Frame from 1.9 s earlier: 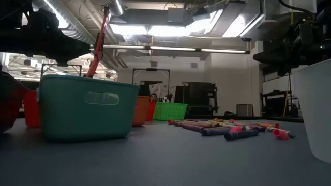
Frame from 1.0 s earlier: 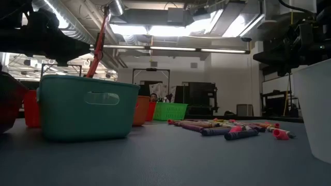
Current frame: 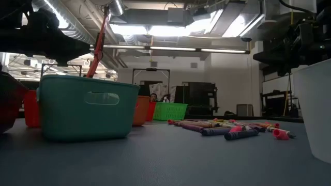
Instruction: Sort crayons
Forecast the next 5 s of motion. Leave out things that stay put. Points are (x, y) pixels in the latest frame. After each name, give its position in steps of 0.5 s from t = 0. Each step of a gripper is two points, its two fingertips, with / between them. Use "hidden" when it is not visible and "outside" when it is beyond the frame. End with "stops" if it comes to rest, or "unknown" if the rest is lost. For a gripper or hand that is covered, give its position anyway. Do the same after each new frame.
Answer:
robot's left gripper: (92, 51)/(90, 47) (92, 38)/(90, 33) (98, 35)/(96, 31) (104, 42)/(102, 38) stops
robot's right gripper: (256, 55)/(256, 55) (256, 44)/(255, 46) (251, 27)/(249, 35) (224, 63)/(227, 65) (215, 94)/(216, 93) (218, 111)/(218, 109) (221, 120)/(220, 118) (223, 121)/(222, 119) (225, 121)/(224, 120) (225, 121)/(224, 121) (228, 113)/(227, 113)

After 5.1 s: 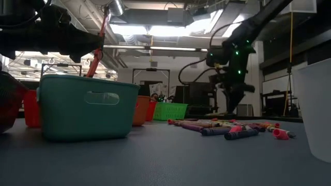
olive green crayon: (219, 114) (195, 89) (169, 83) hidden hidden hidden hidden hidden hidden hidden hidden
robot's left gripper: (105, 44)/(103, 40) (105, 44)/(103, 40) (105, 44)/(103, 40) (105, 44)/(103, 40) (109, 39)/(107, 35) (144, 38)/(144, 34) (185, 46)/(186, 42) (201, 75)/(201, 73) (188, 105)/(187, 104) (184, 121)/(184, 120) (180, 126)/(179, 126)
robot's right gripper: (230, 109)/(230, 109) (204, 88)/(204, 88) (177, 83)/(177, 83) (174, 86)/(175, 86) (199, 83)/(199, 84) (217, 84)/(216, 86) (219, 84)/(218, 86) (228, 74)/(226, 76) (229, 61)/(227, 64) (233, 74)/(231, 77) (237, 80)/(234, 83)

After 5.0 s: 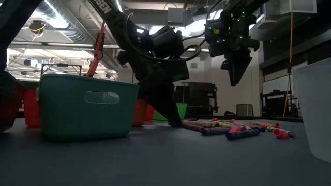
brown crayon: (195, 124) (195, 124) (195, 124) (195, 124) (195, 124) (195, 124) (194, 117) (193, 109) (191, 102) (160, 89) hidden
orange bin: (87, 109) (87, 109) (87, 109) (85, 109) (82, 109) stops
robot's left gripper: (180, 126)/(179, 126) (179, 127)/(178, 128) (184, 123)/(183, 123) (184, 122)/(182, 122) (177, 126)/(176, 127) (177, 126)/(176, 126) (177, 126)/(177, 126) (176, 124)/(176, 124) (173, 102)/(173, 102) (141, 86)/(141, 86) (108, 88)/(108, 88)
robot's right gripper: (237, 80)/(234, 83) (235, 80)/(233, 83) (235, 80)/(232, 83) (235, 80)/(232, 83) (235, 80)/(232, 83) (235, 80)/(232, 83) (234, 80)/(232, 83) (233, 80)/(230, 82) (233, 80)/(230, 82) (232, 80)/(230, 82) (225, 79)/(223, 81)

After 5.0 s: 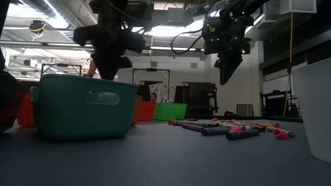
yellow-green crayon: (224, 121) (224, 121) (224, 121) (224, 121) (224, 121) (224, 121) (224, 121) (224, 121) (224, 121) (224, 121) (225, 113)
robot's left gripper: (108, 88)/(108, 88) (101, 89)/(101, 89) (103, 89)/(101, 89) (117, 89)/(114, 88) (121, 89)/(119, 88) (122, 89)/(119, 88) (122, 89)/(119, 88) (122, 89)/(119, 88) (122, 89)/(120, 88) (129, 88)/(126, 87) (136, 86)/(134, 85)
robot's right gripper: (225, 79)/(223, 81) (223, 79)/(221, 81) (224, 82)/(222, 83) (221, 82)/(218, 82) (223, 102)/(220, 102) (225, 115)/(222, 115) (223, 115)/(220, 116) (223, 118)/(219, 118) (224, 123)/(221, 123) (223, 124)/(223, 123) (222, 111)/(221, 111)

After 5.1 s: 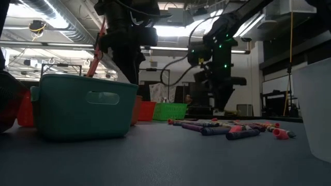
yellow-green crayon: (225, 111) (190, 100) (176, 87) (170, 86) hidden hidden hidden hidden hidden hidden hidden
dark gray crayon: (184, 125) (184, 125) (184, 125) (184, 125) (184, 125) (184, 125) (184, 125) (184, 125) (184, 125) (184, 125) (184, 107)
robot's left gripper: (138, 86)/(136, 85) (147, 82)/(145, 82) (154, 79)/(153, 79) (156, 79)/(155, 78) (171, 69)/(170, 68) (187, 68)/(187, 66) (186, 104)/(185, 103) (182, 121)/(181, 121) (181, 128)/(180, 128) (179, 128)/(179, 128) (179, 115)/(179, 115)
robot's right gripper: (220, 107)/(219, 107) (179, 88)/(178, 88) (166, 77)/(167, 76) (166, 77)/(166, 75) (181, 68)/(181, 67) (205, 49)/(204, 49) (223, 51)/(222, 52) (227, 52)/(225, 54) (236, 66)/(234, 68) (256, 97)/(255, 98) (258, 103)/(258, 104)

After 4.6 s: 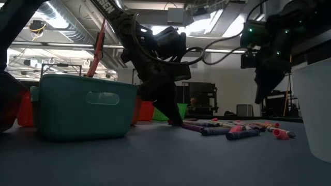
dark gray crayon: (184, 125) (184, 102) (167, 92) (140, 91) hidden hidden hidden hidden hidden hidden hidden
robot's left gripper: (179, 128)/(179, 128) (179, 109)/(179, 109) (169, 83)/(169, 83) (133, 90)/(133, 90) (125, 92)/(125, 92) (125, 92)/(126, 92) (135, 90)/(136, 90) (152, 83)/(154, 83) (175, 67)/(176, 66) (194, 59)/(195, 58) (199, 87)/(200, 87)

